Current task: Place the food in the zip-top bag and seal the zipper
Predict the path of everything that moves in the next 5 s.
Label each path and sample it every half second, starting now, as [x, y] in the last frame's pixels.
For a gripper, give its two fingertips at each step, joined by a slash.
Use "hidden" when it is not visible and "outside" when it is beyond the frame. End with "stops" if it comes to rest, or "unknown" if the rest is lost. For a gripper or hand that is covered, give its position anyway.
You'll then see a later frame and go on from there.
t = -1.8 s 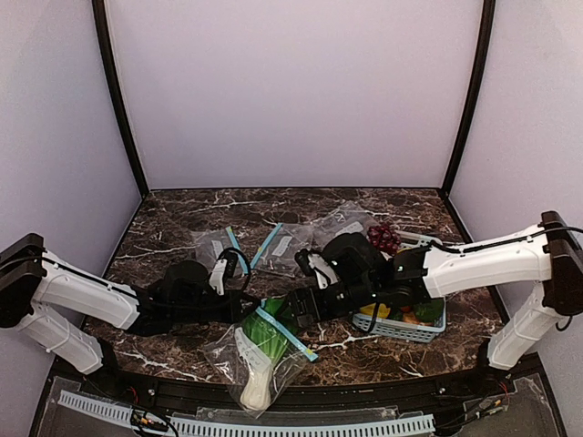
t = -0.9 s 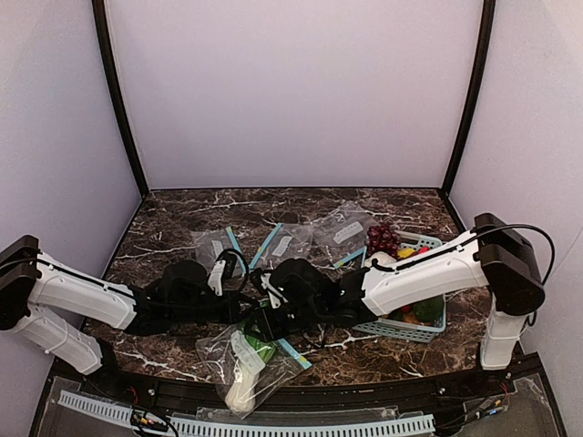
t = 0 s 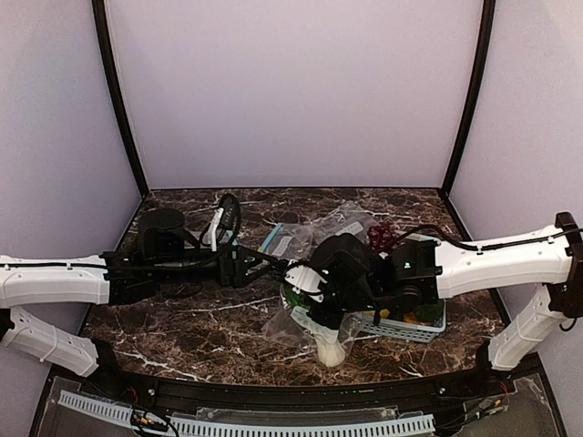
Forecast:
clear zip-top bag with blue zipper: [312, 322] [309, 323] [308, 323] [310, 324] [312, 325] [312, 326] [310, 326] [305, 327] [303, 326] stops
green and white bok choy: [314, 321] [312, 321] [310, 321] [311, 323] [311, 322] [308, 318] [305, 316] [301, 318] stops
robot's left gripper: [262, 258]/[276, 261] [266, 279]/[280, 281] [275, 270]/[284, 270] [285, 271]/[285, 271] [282, 280]/[282, 280] [280, 275]/[280, 276] [279, 276]/[279, 276] stops
robot's right gripper: [301, 300]/[302, 298] [295, 301]/[296, 299] [293, 303]/[294, 301] [289, 308]/[294, 299] [294, 302]/[317, 270] [314, 290]/[328, 279] [311, 298]/[324, 285] [291, 303]/[298, 297] [284, 305]/[285, 304] [284, 307]/[284, 307] [284, 311]/[285, 311]

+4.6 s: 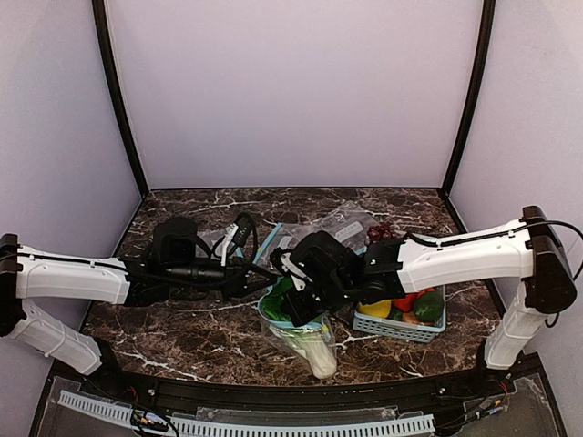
clear zip-top bag with blue zipper: [299, 327] [301, 326] [304, 325] [306, 325] [307, 325] [305, 325] [299, 327] [294, 329] [293, 329] [297, 331] [314, 356]
green and white bok choy: [299, 324] [302, 321] [306, 317] [308, 315] [309, 315] [307, 315] [302, 322] [297, 330] [294, 329] [297, 330] [313, 349]
robot's left gripper: [276, 278]/[276, 278] [274, 279]/[274, 279] [274, 276]/[274, 276] [275, 275]/[275, 275] [275, 275]/[275, 275] [275, 276]/[275, 277] [278, 281]/[278, 282] [279, 286]/[279, 286] [277, 278]/[277, 278] [272, 278]/[272, 279] [245, 291]/[260, 290]
robot's right gripper: [285, 310]/[285, 310] [282, 313]/[284, 312] [287, 313]/[304, 302] [296, 312]/[325, 293] [323, 291]/[347, 281] [306, 305]/[325, 295] [282, 310]/[303, 295] [276, 318]/[285, 309] [276, 318]/[277, 317] [280, 318]/[281, 317] [300, 328]/[301, 327]

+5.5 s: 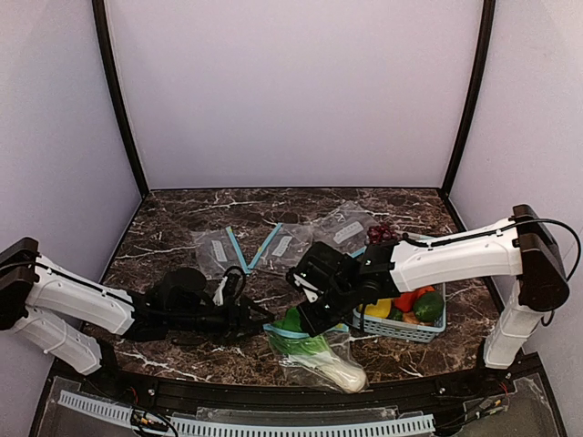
clear zip-top bag with blue zipper: [316, 358] [321, 361] [321, 361] [321, 361] [325, 358] [336, 342] [331, 353] [329, 366] stops
green and white bok choy: [315, 351] [319, 354] [319, 355] [320, 355] [324, 352] [336, 337] [332, 348] [328, 356] stops
robot's left gripper: [260, 330]/[273, 318] [276, 345]/[289, 326] [289, 333]/[294, 324] [288, 339]/[293, 332] [301, 316]/[301, 316] [332, 286]/[332, 286] [327, 304]/[327, 304] [299, 329]/[305, 334] [270, 318]/[285, 321] [267, 325]/[277, 325] [272, 328]/[277, 328]
robot's right gripper: [304, 327]/[305, 326] [306, 328]/[307, 327] [305, 329]/[306, 329] [304, 331]/[305, 330] [307, 326]/[308, 325] [335, 302]/[336, 301] [328, 317]/[329, 316] [324, 336]/[325, 335] stops

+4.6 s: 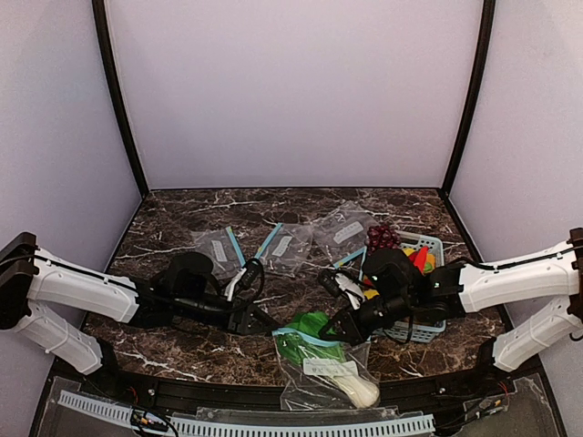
clear zip-top bag with blue zipper: [326, 370] [326, 370] [326, 370] [324, 368] [320, 365] [316, 365] [314, 361] [316, 357] [314, 359] [305, 360] [297, 360]
green and white bok choy: [324, 358] [324, 358] [324, 359] [323, 364] [318, 366] [313, 367] [309, 363] [311, 358] [311, 361] [300, 364] [293, 365]
robot's left gripper: [270, 326]/[277, 325] [272, 329]/[277, 329] [276, 335]/[276, 335] [290, 321]/[290, 321] [299, 314]/[299, 314] [310, 308]/[310, 308] [308, 302]/[308, 302] [301, 309]/[301, 310] stops
robot's right gripper: [321, 335]/[322, 335] [321, 335]/[321, 335] [320, 336]/[321, 336] [312, 346]/[313, 345] [302, 349]/[302, 348] [299, 349]/[299, 348] [306, 344]/[308, 336] [329, 333]/[335, 322] [324, 334]/[326, 331] [293, 342]/[294, 340] [277, 348]/[279, 346]

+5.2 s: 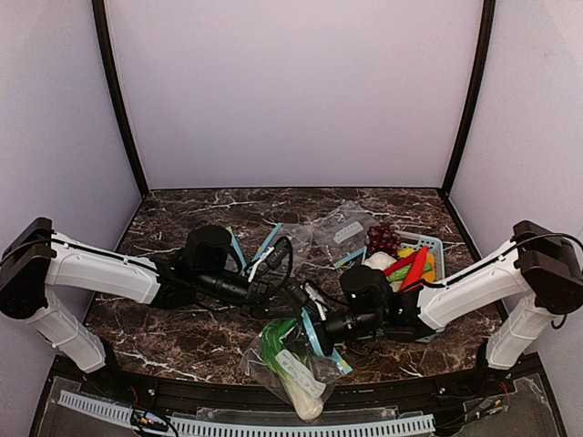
clear zip-top bag with blue zipper: [294, 360] [304, 334] [292, 313] [268, 303] [263, 307] [270, 311] stops
green and white bok choy: [291, 366] [297, 336] [289, 307] [266, 296] [262, 302] [267, 306] stops
orange carrot with green leaves: [409, 285] [409, 285] [409, 285] [409, 285] [409, 285] [408, 286] [409, 285] [419, 275] [414, 258] [362, 250] [327, 249]
robot's left gripper: [301, 310]/[301, 310] [290, 294]/[290, 294] [278, 273]/[278, 274] [258, 263]/[258, 264] [256, 270]/[256, 271] stops
robot's right gripper: [277, 348]/[280, 345] [314, 322]/[330, 306] [353, 267]/[384, 258] [389, 248]/[421, 246] [408, 256]/[435, 258] [402, 268]/[422, 270] [407, 272]/[417, 274] [419, 259]/[429, 262] [431, 228]/[440, 230] [364, 225]/[372, 222] [322, 226]/[330, 219]

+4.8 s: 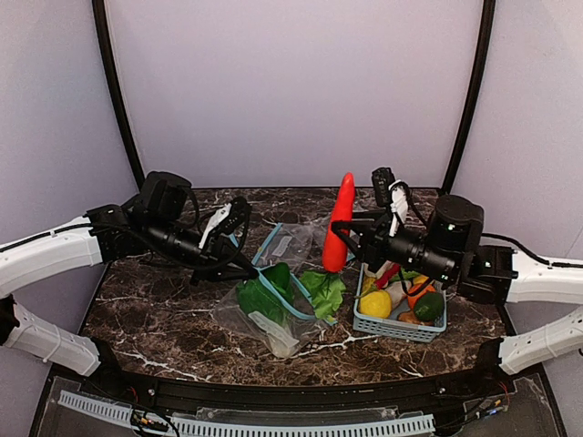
clear zip-top bag with blue zipper: [271, 311] [271, 311] [269, 312] [264, 313] [257, 314] [254, 316] [253, 317] [256, 317] [259, 318] [269, 310] [282, 299]
green and white bok choy: [268, 307] [268, 307] [265, 308] [260, 310] [253, 312] [250, 313] [249, 313] [253, 312] [256, 311] [266, 303] [278, 293]
orange carrot with green leaves: [333, 246] [320, 254] [304, 275] [287, 304] [275, 320] [272, 326] [275, 327] [284, 324] [293, 322] [302, 312] [311, 300]
robot's left gripper: [256, 273]/[256, 273] [257, 274]/[257, 274] [258, 274]/[258, 274] [258, 275]/[258, 275] [258, 277]/[258, 277] [258, 276]/[258, 276] [258, 276]/[258, 276] [258, 275]/[258, 275] [258, 277]/[258, 277] [260, 280]/[259, 280] [260, 235]/[266, 255]
robot's right gripper: [333, 224]/[342, 218] [324, 226]/[331, 219] [298, 268]/[305, 260] [275, 301]/[280, 292] [266, 318]/[270, 308] [263, 323]/[266, 314] [270, 322]/[275, 312] [286, 320]/[295, 304] [293, 312]/[309, 294] [289, 311]/[294, 304] [307, 287]/[312, 283]

